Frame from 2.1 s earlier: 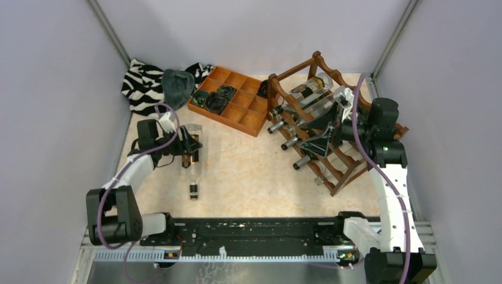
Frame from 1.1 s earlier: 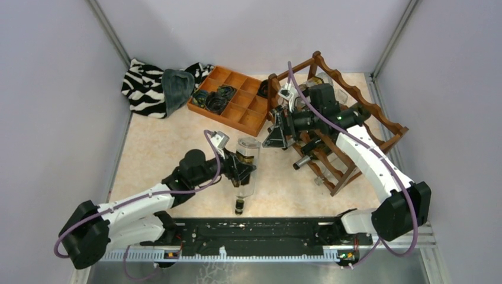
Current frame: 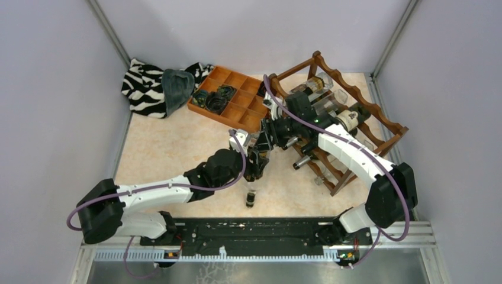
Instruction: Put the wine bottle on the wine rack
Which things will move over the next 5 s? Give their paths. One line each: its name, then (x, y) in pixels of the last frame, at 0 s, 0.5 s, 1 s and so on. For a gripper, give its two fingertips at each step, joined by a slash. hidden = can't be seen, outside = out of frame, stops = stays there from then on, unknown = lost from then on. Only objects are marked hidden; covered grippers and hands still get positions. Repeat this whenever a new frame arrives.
clear glass bottle with black and gold label: (256, 163) (262, 156) (270, 147) (280, 140) (280, 141) (280, 142) (281, 142) (282, 145) (281, 148) (279, 150) (277, 160)
robot's left gripper: (255, 152)/(268, 159) (246, 147)/(261, 159) (242, 164)/(251, 182) (244, 166)/(249, 176) (261, 171)/(262, 178) (272, 171)/(272, 175) (275, 172)/(275, 175) (275, 173)/(275, 175) (271, 175)/(271, 178) (264, 180)/(264, 182) (257, 187)/(257, 190)
robot's right gripper: (254, 150)/(262, 146) (259, 150)/(265, 147) (282, 125)/(286, 123) (293, 118)/(295, 117) (293, 119)/(295, 119) (293, 119)/(295, 119) (293, 120)/(295, 119) (295, 120)/(296, 119) (296, 126)/(300, 124) (302, 123)/(310, 116) (311, 118)/(326, 106)

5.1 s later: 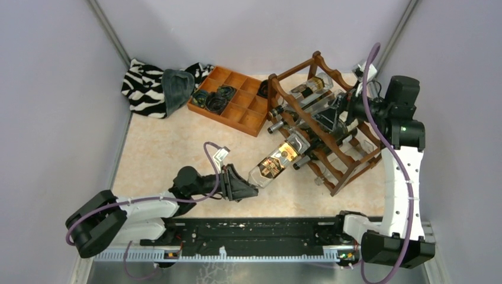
clear glass bottle with black and gold label: (277, 162) (293, 182) (303, 201) (299, 188) (300, 178) (308, 174) (315, 170) (324, 165) (337, 159) (346, 152) (353, 148)
robot's left gripper: (258, 190)/(258, 193) (268, 201)/(268, 204) (273, 201)/(274, 204) (271, 197)/(272, 199) (272, 186)/(273, 188) (276, 181)/(278, 182) (286, 178)/(288, 180) (302, 176)/(305, 179) (309, 173)/(312, 176) (319, 167)/(322, 169) (325, 164)/(330, 167)
robot's right gripper: (313, 114)/(328, 103) (320, 105)/(338, 95) (321, 104)/(339, 94) (320, 107)/(335, 98) (319, 109)/(334, 100) (319, 109)/(334, 101) (319, 109)/(334, 101) (320, 107)/(335, 100) (321, 107)/(335, 100) (323, 106)/(338, 99) (330, 102)/(347, 97)

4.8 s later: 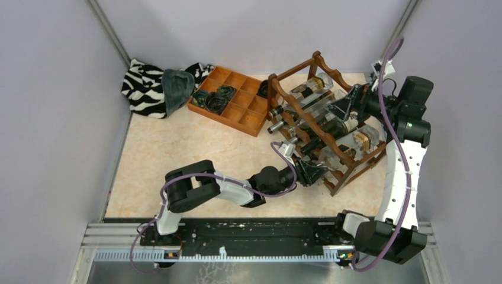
clear glass bottle with black and gold label: (350, 149) (356, 146) stops
robot's left gripper: (323, 165)/(327, 167) (329, 163)/(334, 165) (334, 159)/(339, 162) (338, 159)/(344, 161) (339, 159)/(345, 161) (339, 158)/(347, 161) (338, 157)/(349, 162) (337, 157)/(348, 164) (336, 154)/(347, 165) (331, 152)/(343, 164) (324, 153)/(335, 166)

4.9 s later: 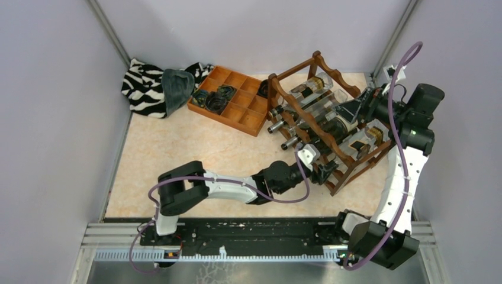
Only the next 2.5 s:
robot's left gripper: (326, 152)/(338, 165) (313, 155)/(323, 175) (252, 109)/(270, 126) (197, 88)/(216, 102) (195, 78)/(221, 90) (201, 71)/(222, 74)
robot's right gripper: (333, 106)/(348, 102) (333, 110)/(351, 102) (336, 107)/(360, 94) (345, 89)/(380, 70) (377, 58)/(415, 55) (388, 35)/(420, 39)

